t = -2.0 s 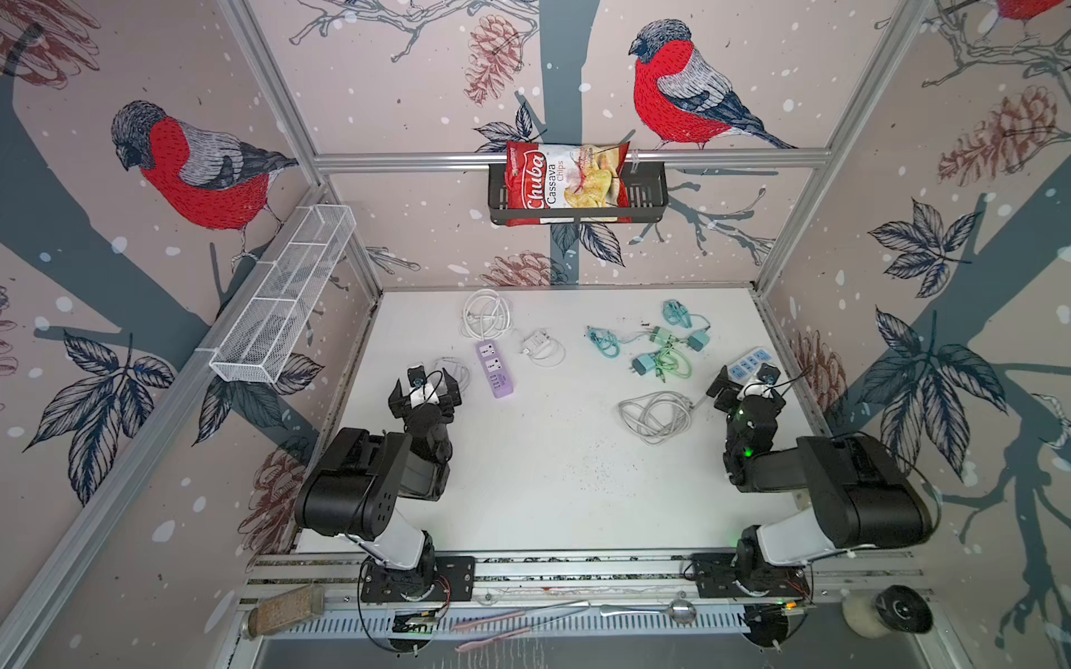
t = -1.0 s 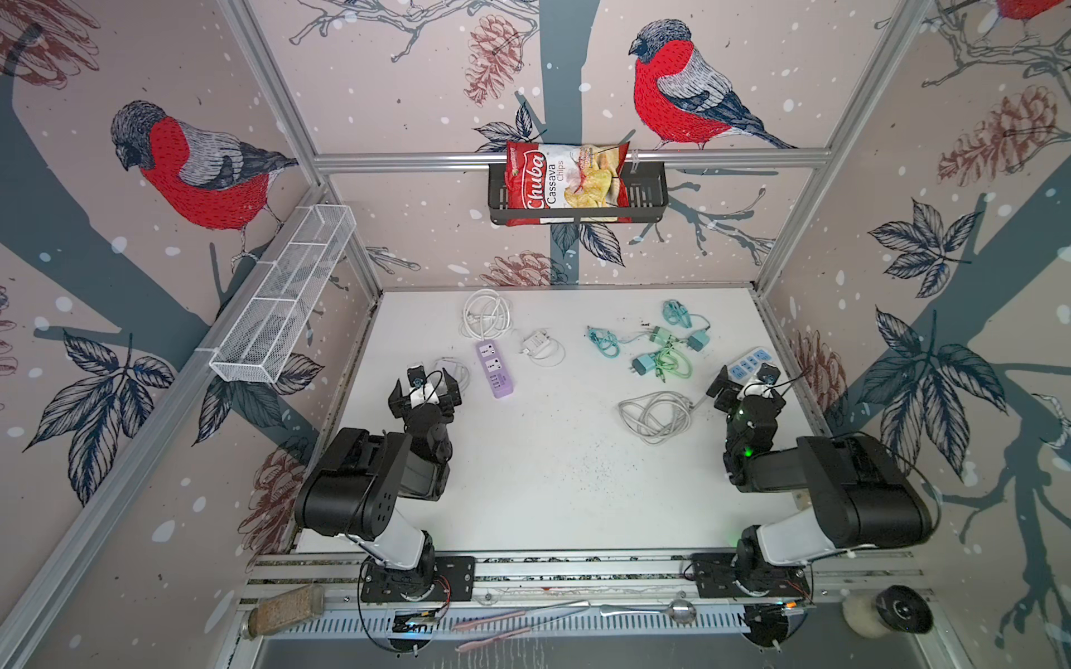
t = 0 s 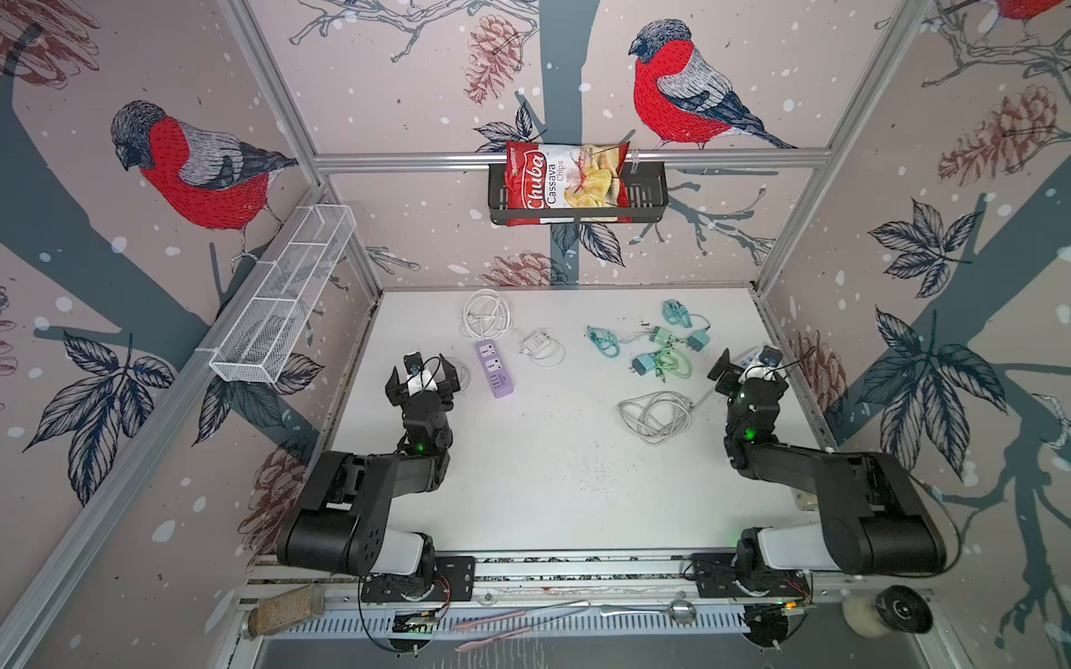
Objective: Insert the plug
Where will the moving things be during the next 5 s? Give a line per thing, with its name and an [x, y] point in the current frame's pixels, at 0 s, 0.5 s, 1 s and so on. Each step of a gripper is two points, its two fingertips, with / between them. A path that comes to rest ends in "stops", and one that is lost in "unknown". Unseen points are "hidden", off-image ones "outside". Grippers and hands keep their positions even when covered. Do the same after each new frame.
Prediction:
purple power strip: [494, 368] [494, 368] [494, 368] [494, 368] [494, 368] [493, 369] [494, 374] [503, 382] [499, 389] [481, 361] [492, 388]
robot's left gripper: [397, 369]/[439, 357] [417, 335]/[458, 324] [454, 351]/[489, 342] [468, 355]/[500, 346] [475, 357]/[504, 349] [480, 362]/[503, 355] [482, 368]/[499, 363] [493, 375]/[511, 372] [493, 379]/[512, 379] [467, 338]/[488, 337] [472, 352]/[496, 352]
robot's right gripper: [727, 352]/[769, 368] [682, 320]/[724, 329] [615, 337]/[654, 338] [597, 354]/[636, 352] [599, 361]/[638, 358] [601, 367]/[640, 365] [605, 371]/[644, 368] [607, 375]/[646, 373] [612, 378]/[652, 376] [614, 377]/[654, 376] [621, 373]/[662, 372]

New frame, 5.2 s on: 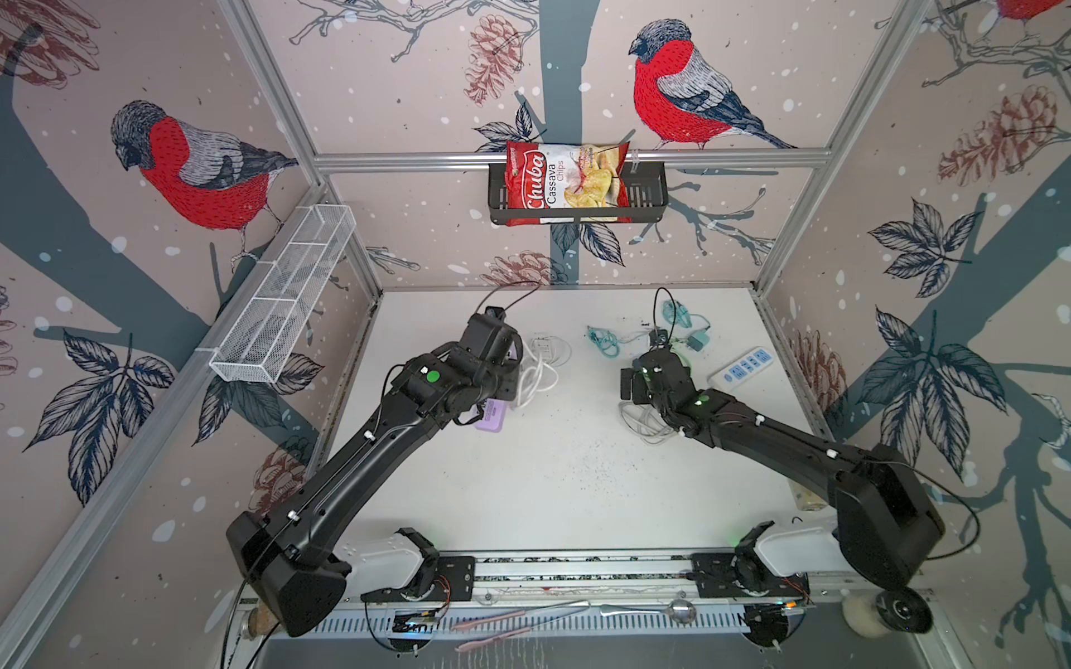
purple power strip: [497, 400] [510, 419] [523, 438] [527, 450] [517, 449] [508, 449] stops
robot's left gripper: [489, 369]/[514, 372] [542, 419]/[562, 432] [565, 412]/[581, 427] [524, 432]/[543, 443] [512, 440]/[533, 447] [488, 429]/[521, 434] [450, 401]/[482, 395] [434, 373]/[463, 370] [434, 371]/[454, 370] stops
robot's right gripper: [626, 373]/[668, 372] [665, 370]/[708, 377] [675, 376]/[717, 386] [632, 360]/[672, 363] [606, 335]/[644, 336] [571, 340]/[605, 336] [566, 339]/[600, 334] [575, 352]/[610, 347] stops

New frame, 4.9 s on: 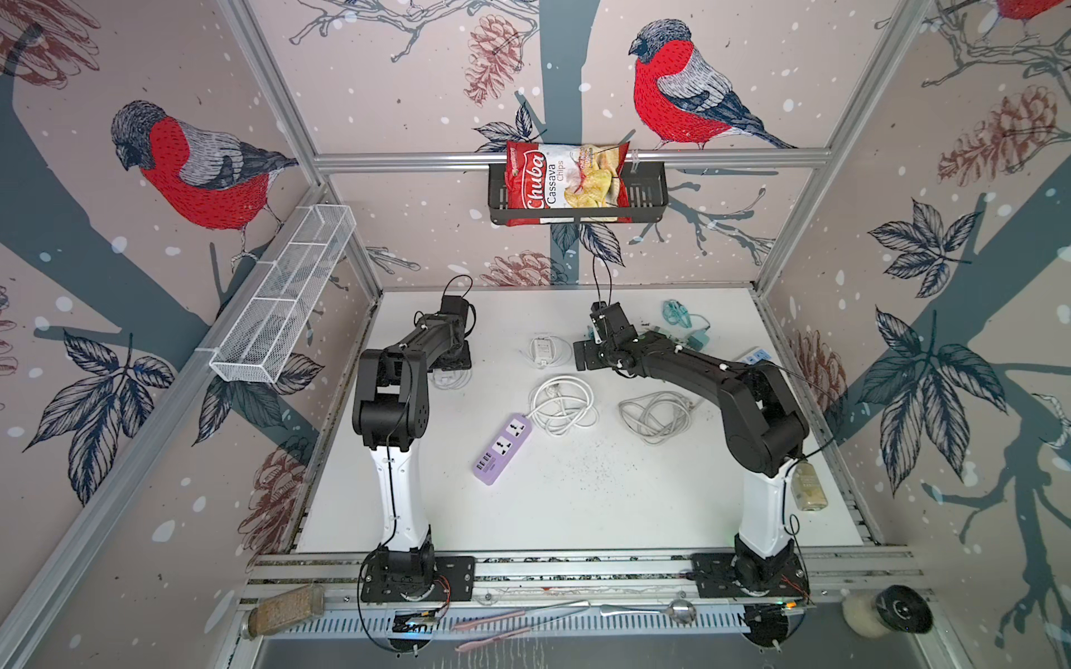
pale lavender charger with cable: [449, 373] [448, 368] [460, 362] [477, 385] [480, 375] [479, 378] [479, 380] [478, 380] [477, 381] [475, 376] [474, 364]
robot's left gripper: [432, 367]/[457, 365] [435, 366]/[454, 363] [451, 352]/[470, 345] [468, 386]/[482, 371] [466, 379]/[474, 360] [470, 388]/[475, 368] [472, 388]/[475, 368] [472, 390]/[473, 370] [469, 389]/[470, 369] [470, 390]/[471, 370] [465, 381]/[472, 355]
robot's right gripper: [576, 355]/[610, 349] [577, 356]/[611, 350] [575, 365]/[608, 359] [535, 375]/[560, 369] [498, 398]/[514, 390] [480, 391]/[496, 382] [471, 390]/[486, 382] [467, 388]/[480, 381] [467, 388]/[475, 383] [467, 389]/[477, 383] [470, 377]/[479, 373]

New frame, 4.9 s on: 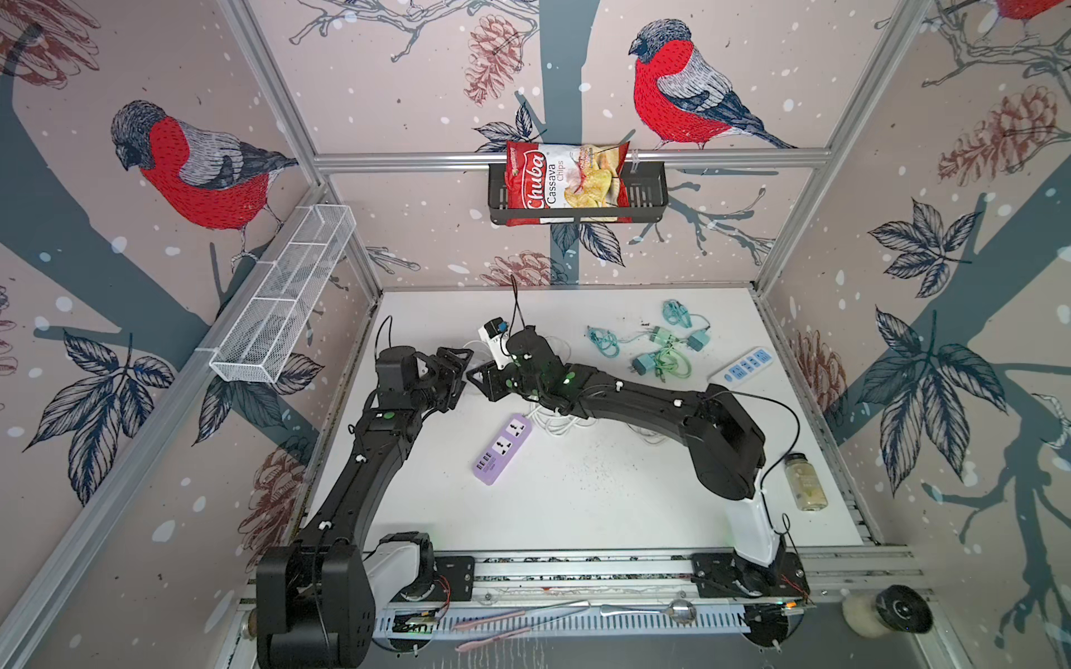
pale lavender charger with cable: [474, 363] [479, 371] [485, 376] [522, 385] [536, 397] [525, 400] [520, 402] [517, 406] hidden hidden hidden
robot's left gripper: [465, 379]/[471, 352] [466, 387]/[474, 362] [468, 392]/[475, 369] [468, 402]/[477, 380] [476, 402]/[484, 384] [474, 425]/[485, 409] [475, 448]/[485, 433] stops
robot's right gripper: [467, 376]/[476, 371] [471, 382]/[480, 378] [478, 384]/[487, 381] [538, 390]/[548, 384] [554, 420]/[563, 413] [528, 426]/[537, 418] [525, 425]/[536, 419] [520, 419]/[529, 411] [515, 424]/[524, 415] stops

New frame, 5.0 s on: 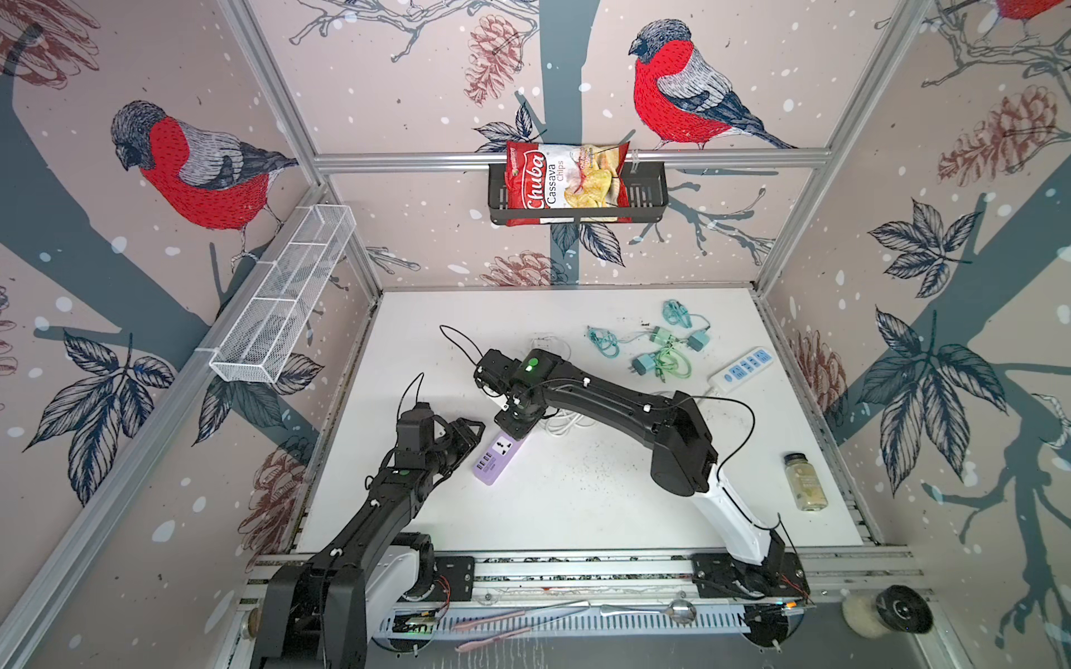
robot's left gripper: [470, 441]/[484, 425] [471, 440]/[484, 425] [473, 441]/[485, 427] [470, 433]/[483, 418] [455, 426]/[472, 410] [441, 399]/[462, 381] [488, 338]/[508, 329] [529, 347]/[545, 343] [529, 356]/[548, 352] [533, 345]/[552, 341] [531, 343]/[549, 340]
robot's right gripper: [514, 431]/[522, 422] [515, 430]/[524, 421] [507, 430]/[516, 422] [508, 429]/[517, 421] [499, 425]/[520, 410] [527, 400]/[553, 388] [593, 347]/[617, 347] [610, 346]/[633, 347] [612, 351]/[635, 352] stops

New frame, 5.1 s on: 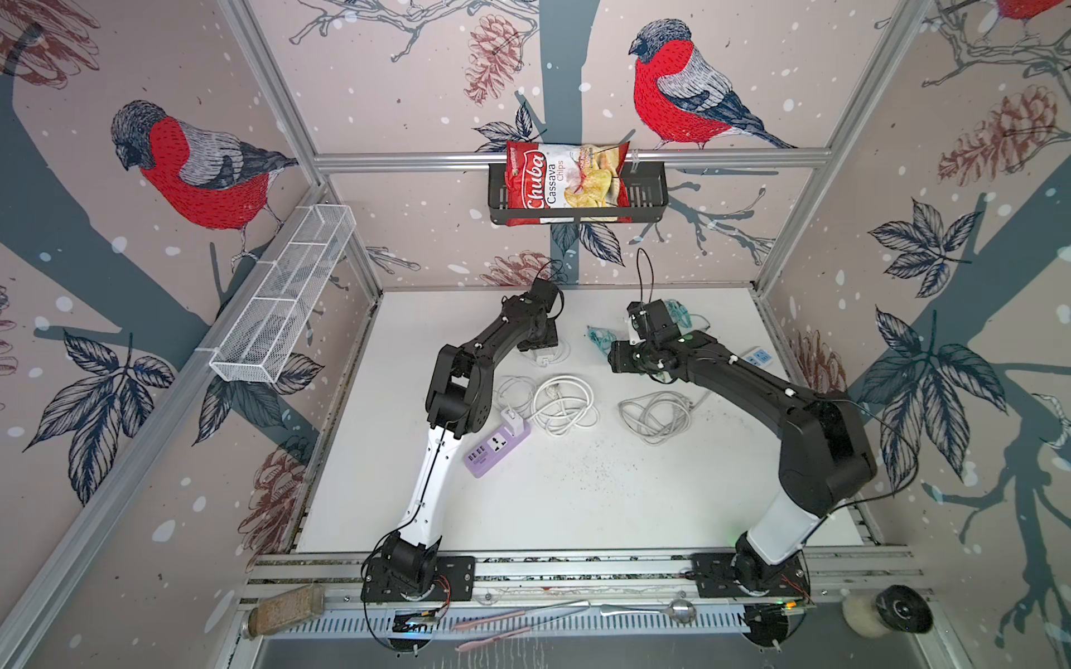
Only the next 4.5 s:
white charger with cable: [546, 353] [547, 356] [547, 354] [549, 349] [551, 344] [548, 339] stops
robot's left gripper: [531, 345]/[550, 341] [536, 350]/[554, 347] [536, 349]/[552, 346] [538, 342]/[554, 336] [539, 335]/[554, 326] stops
robot's right gripper: [609, 358]/[632, 358] [605, 358]/[628, 358] [602, 359]/[625, 358] [594, 357]/[616, 358] [557, 352]/[571, 353] [544, 356]/[553, 358] [535, 344]/[546, 349] [539, 341]/[548, 345] stops

